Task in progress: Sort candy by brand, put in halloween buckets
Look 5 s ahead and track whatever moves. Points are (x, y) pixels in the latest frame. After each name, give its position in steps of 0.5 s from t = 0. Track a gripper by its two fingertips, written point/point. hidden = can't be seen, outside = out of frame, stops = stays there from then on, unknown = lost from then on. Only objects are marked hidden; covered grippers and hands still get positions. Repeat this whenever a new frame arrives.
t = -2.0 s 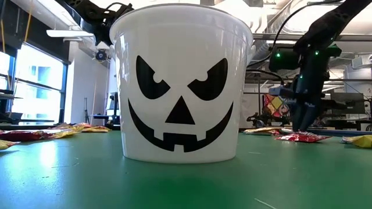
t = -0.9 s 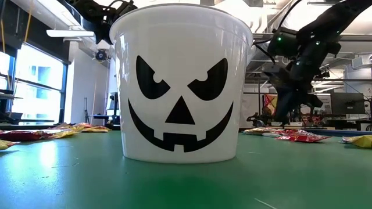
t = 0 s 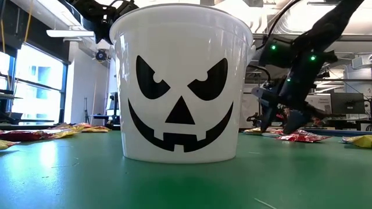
teal candy packet: (274, 135) (254, 135) (253, 135) (252, 135) (252, 135) (252, 134) (251, 127) (251, 112) hidden hidden hidden
robot's right gripper: (262, 135)/(281, 141) (254, 129)/(265, 136) (250, 117)/(250, 117) (252, 140)/(246, 132) (251, 143)/(248, 138) (253, 143)/(253, 143) (246, 127)/(249, 131) (229, 106)/(232, 112) (202, 75)/(203, 81) (199, 79)/(202, 84) (186, 87)/(190, 91)

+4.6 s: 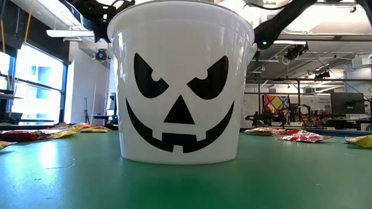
robot's left gripper: (163, 76)/(166, 74) (162, 76)/(166, 75) (162, 76)/(165, 75) (162, 76)/(165, 75) (162, 77)/(165, 75) (162, 77)/(166, 75) (162, 77)/(165, 75) (162, 70)/(165, 68) (155, 59)/(157, 56) (133, 39)/(133, 38) (111, 32)/(111, 31)
robot's right gripper: (195, 80)/(198, 85) (185, 90)/(189, 93) (186, 100)/(190, 103) (183, 100)/(191, 105) (188, 86)/(191, 88) (209, 94)/(209, 94) (204, 99)/(204, 99) (207, 84)/(207, 84) (224, 76)/(224, 76) (245, 47)/(245, 47) (273, 48)/(272, 52)

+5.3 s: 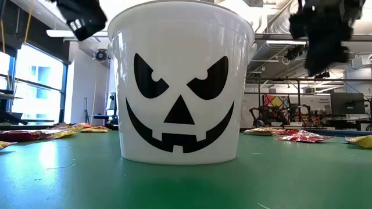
yellow candy packet: (362, 141) (361, 142) (360, 142) (356, 142) (352, 141) (350, 141) (350, 141) (350, 141) (353, 141) (356, 135) (355, 127)
robot's left gripper: (108, 9)/(107, 8) outside outside outside outside outside outside outside outside outside outside
robot's right gripper: (308, 71)/(312, 77) (348, 119)/(356, 122) (355, 143)/(363, 147) (349, 143)/(349, 143) (337, 137)/(337, 137) (333, 135)/(333, 135) (308, 122)/(308, 122) (326, 129)/(333, 135) (330, 143)/(334, 145) (342, 138)/(342, 138) (306, 95)/(306, 95)

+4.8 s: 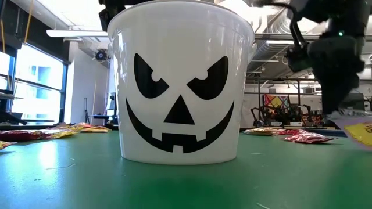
robot's left gripper: outside (163, 4)/(163, 3) (170, 20)/(170, 19) (174, 27)/(174, 27) (173, 34)/(174, 34) (172, 37)/(172, 37) (160, 27)/(160, 27) (109, 14)/(109, 14) outside outside outside
robot's right gripper: (326, 114)/(326, 114) (254, 62)/(254, 62) (213, 48)/(213, 48) (193, 63)/(193, 63) (181, 89)/(181, 89) (183, 97)/(185, 98) (180, 85)/(185, 89) (173, 71)/(173, 71) (176, 65)/(176, 65) (228, 42)/(228, 42) (240, 40)/(240, 40)

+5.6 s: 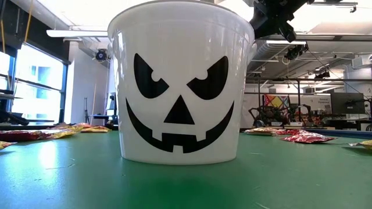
robot's left gripper: outside outside outside outside outside (50, 49)/(50, 49) (147, 52)/(147, 52) (170, 70)/(170, 70) (175, 85)/(175, 85) (175, 92)/(175, 92) (174, 92)/(175, 92)
robot's right gripper: (240, 41)/(240, 41) (240, 41)/(240, 41) (240, 41)/(240, 41) (240, 41)/(240, 41) (240, 41)/(240, 41) (239, 46)/(239, 46) (238, 53)/(238, 53) (238, 59)/(238, 59) (239, 64)/(239, 64) stops

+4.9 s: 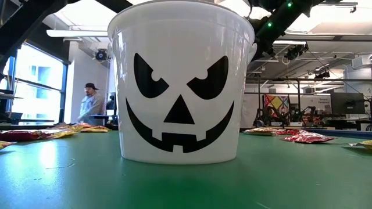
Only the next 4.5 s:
robot's left gripper: (175, 92)/(175, 92) (169, 94)/(170, 94) (169, 94)/(170, 94) (176, 80)/(179, 79) (177, 57)/(180, 55) (175, 47)/(179, 43) (192, 36)/(196, 30) stops
robot's right gripper: (237, 66)/(237, 66) (235, 64)/(235, 64) (234, 63)/(234, 63) (233, 62)/(233, 62) (233, 60)/(233, 60) (229, 58)/(229, 58) (238, 58)/(241, 62) (352, 29)/(349, 49) outside outside

